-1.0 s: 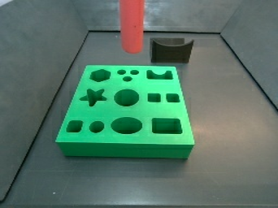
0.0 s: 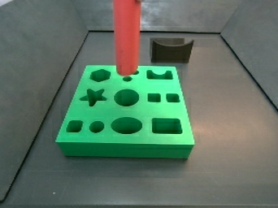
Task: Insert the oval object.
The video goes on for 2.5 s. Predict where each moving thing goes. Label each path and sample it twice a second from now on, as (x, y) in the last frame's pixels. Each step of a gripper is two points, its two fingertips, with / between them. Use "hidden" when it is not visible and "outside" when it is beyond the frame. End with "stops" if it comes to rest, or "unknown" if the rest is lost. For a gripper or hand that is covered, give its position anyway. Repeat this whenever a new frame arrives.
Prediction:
red oval peg: (127, 34) (122, 44) (117, 54) (116, 75) (123, 86) (134, 94)
robot gripper: (140, 2)/(114, 0) (134, 18)/(103, 7) (124, 48)/(111, 30) (115, 79)/(116, 59) (115, 89)/(127, 69) (126, 99)/(137, 79)

